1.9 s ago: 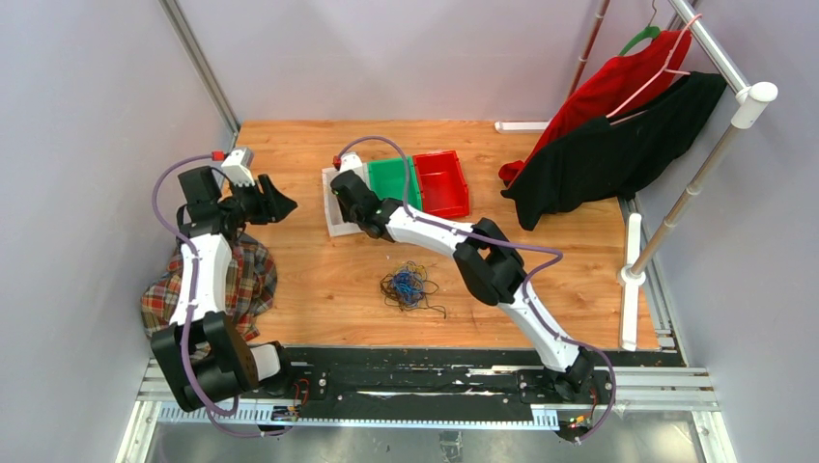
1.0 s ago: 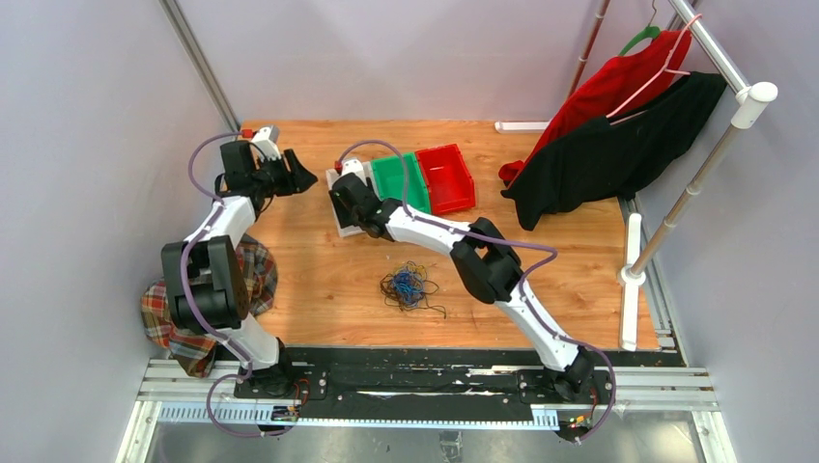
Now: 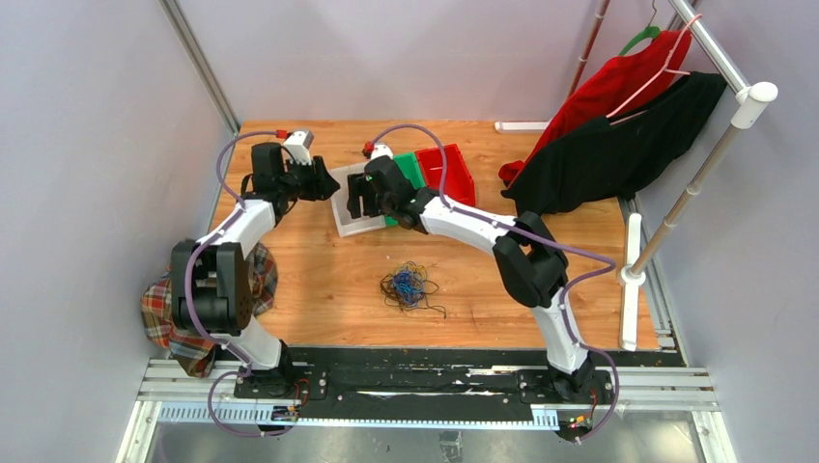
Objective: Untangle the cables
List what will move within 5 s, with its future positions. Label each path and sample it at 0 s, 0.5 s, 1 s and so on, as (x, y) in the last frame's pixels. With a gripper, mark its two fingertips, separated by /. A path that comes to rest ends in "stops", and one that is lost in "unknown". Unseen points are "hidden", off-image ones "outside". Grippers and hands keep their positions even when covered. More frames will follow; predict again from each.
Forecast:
short yellow cable: hidden (466, 234) hidden (466, 234) (466, 234) (466, 234) (466, 234) (466, 234) (447, 217) (413, 187) (375, 185)
robot's left gripper: (326, 184)/(338, 185) (311, 172)/(325, 174) (324, 150)/(342, 154) (334, 159)/(347, 163) (341, 164)/(344, 165) (358, 185)/(359, 186) (361, 186)/(362, 186) (345, 162)/(369, 182) (347, 164)/(372, 184) (336, 196)/(361, 212) (305, 210)/(330, 216)
robot's right gripper: (349, 205)/(372, 201) (384, 171)/(407, 169) (432, 218)/(455, 214) (447, 214)/(470, 212) (456, 214)/(471, 213) (462, 213)/(475, 213) (459, 217)/(482, 216) (453, 232)/(470, 231) (452, 215)/(453, 215) (423, 188)/(423, 188) (369, 172)/(370, 172)

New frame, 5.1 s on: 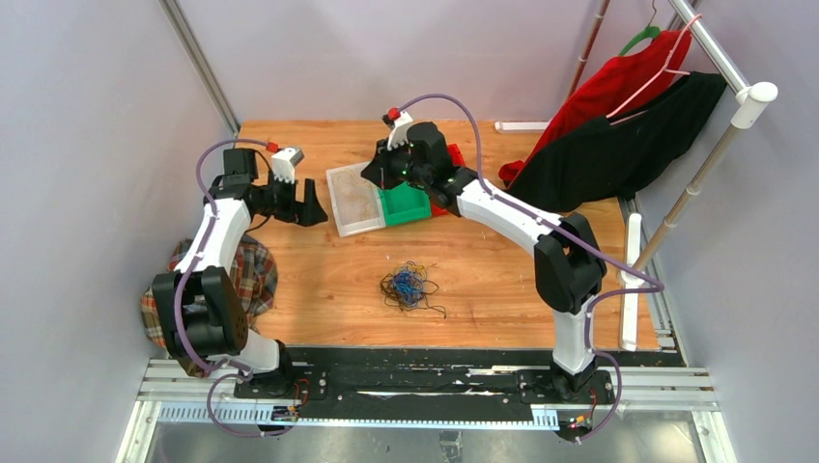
short yellow cable: (363, 189) (363, 208) (363, 215) (379, 208) (398, 199) (400, 179) (369, 186) (357, 195) (356, 201) stops
robot's left gripper: (304, 210)/(328, 217) (324, 198)/(338, 213) (347, 228)/(350, 235) (337, 228)/(338, 228) (332, 214)/(332, 214) (329, 202)/(333, 206) (318, 201)/(342, 219) (301, 198)/(329, 212) (293, 202)/(322, 214) (295, 211)/(321, 219) (315, 218)/(337, 223)
robot's right gripper: (362, 174)/(363, 174) (352, 201)/(353, 201) (351, 207)/(351, 206) (372, 210)/(373, 209) (410, 197)/(410, 196) (413, 178)/(414, 178) (367, 169)/(368, 169) (362, 181)/(363, 181) (354, 196)/(355, 195) (348, 199)/(363, 190) (389, 181)/(409, 171)

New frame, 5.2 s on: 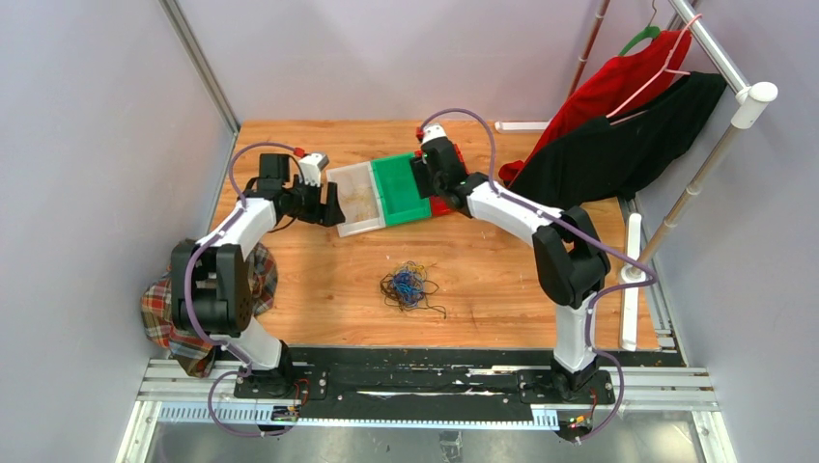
red bin: (445, 179) (444, 183) (443, 192) (444, 200) stops
blue and black cable tangle: (408, 288) (408, 288) (408, 288) (408, 288) (408, 288) (403, 287) (393, 287) (390, 291) stops
long yellow cable: (412, 274) (412, 274) (412, 274) (412, 274) (412, 274) (405, 274) (390, 277) (381, 283) (378, 287) stops
robot's left gripper: (322, 213)/(344, 218) (320, 213)/(338, 219) (317, 218)/(332, 225) (306, 216)/(334, 230) (286, 189)/(319, 208) (288, 192)/(319, 213) (343, 220)/(358, 246) (369, 243)/(371, 265) (371, 262)/(371, 267) (370, 259)/(371, 272) (373, 258)/(373, 258)
robot's right gripper: (422, 183)/(443, 176) (421, 192)/(434, 188) (415, 220)/(428, 216) (419, 238)/(436, 231) (416, 265)/(426, 261) (415, 257)/(416, 257) (391, 252)/(392, 251) (380, 262)/(381, 262) (375, 264)/(375, 263) stops

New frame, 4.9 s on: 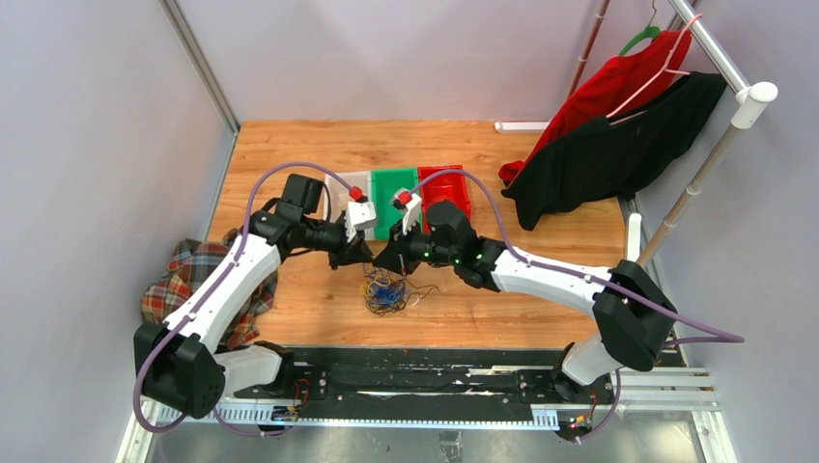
blue and black cable tangle: (388, 293) (388, 292) (388, 292) (388, 292) (389, 293) (388, 290) (390, 289) (390, 290) (389, 292) (388, 293) (381, 277)
long yellow cable: (374, 287) (374, 282) (374, 281) (374, 281) (376, 281) (378, 261) (379, 258) (379, 258) (377, 249) (375, 239) (360, 210)
robot's left gripper: (373, 258)/(373, 259) (369, 258)/(369, 258) (370, 258)/(370, 258) (370, 257)/(370, 257) (377, 258)/(377, 258) (372, 240)/(372, 240) (369, 238)/(369, 238) (369, 239)/(369, 239) (371, 243)/(371, 243) (365, 225)/(365, 225) (341, 181)/(341, 181)
robot's right gripper: (373, 264)/(373, 263) (379, 259)/(392, 249) (373, 256)/(389, 246) (370, 257)/(386, 245) (364, 252)/(380, 244) (388, 272)/(403, 266) (386, 254)/(404, 243) (374, 248)/(393, 234) (364, 233)/(383, 221) (373, 260)/(389, 250) (409, 278)/(423, 272)

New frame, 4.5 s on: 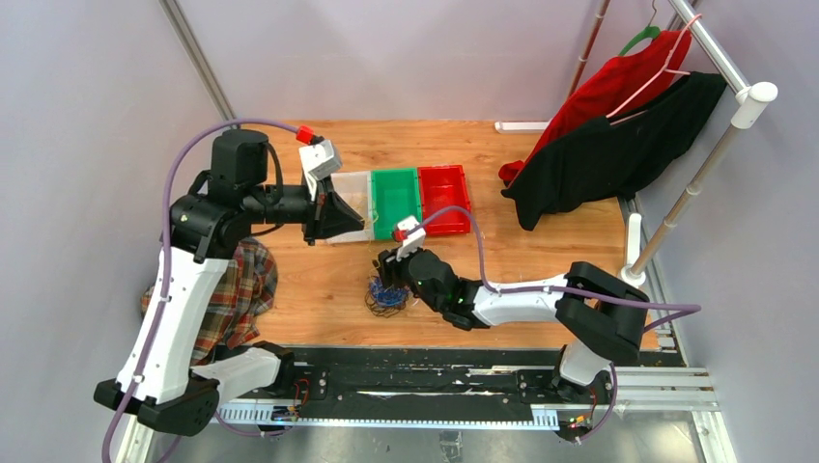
blue and black cable tangle: (388, 293) (381, 276) (376, 268) (373, 273) (372, 279) (376, 283) stops
long yellow cable: (375, 239) (360, 210) (350, 197) (346, 204) (327, 181) (310, 139) (339, 184) (348, 202) (348, 202) (349, 207) (349, 210)
robot's left gripper: (365, 224)/(365, 224) (341, 181)/(341, 181) (344, 190)/(344, 190) (342, 190)/(342, 190) (321, 167)/(321, 167) (302, 143)/(302, 143) (337, 175)/(337, 175) (340, 157)/(340, 157) (341, 134)/(341, 134) (345, 178)/(345, 178) (363, 203)/(364, 203)
robot's right gripper: (373, 261)/(390, 251) (409, 278)/(424, 272) (373, 251)/(395, 234) (347, 250)/(355, 240) (377, 277)/(381, 274) (397, 289)/(403, 285) (405, 266)/(415, 260) (411, 266)/(421, 260) (413, 265)/(423, 260) stops

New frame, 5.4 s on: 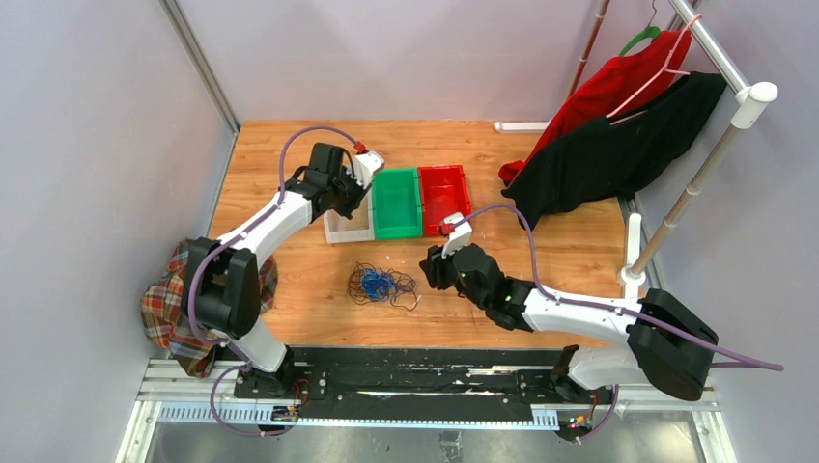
robot's left gripper: (358, 205)/(358, 205) (358, 195)/(364, 201) (339, 163)/(365, 189) (292, 191)/(318, 202) (309, 202)/(328, 203) (315, 187)/(325, 187) (323, 188)/(323, 188) (349, 193)/(349, 193) (350, 205)/(353, 206) (331, 182)/(359, 198) (312, 171)/(345, 192)
robot's right gripper: (421, 262)/(430, 257) (423, 260)/(432, 256) (424, 258)/(433, 254) (426, 260)/(435, 256) (426, 261)/(433, 258) (426, 264)/(432, 261) (427, 263)/(432, 261) (428, 262)/(432, 260) (427, 264)/(433, 261) (408, 265)/(424, 256) (383, 275)/(392, 268)

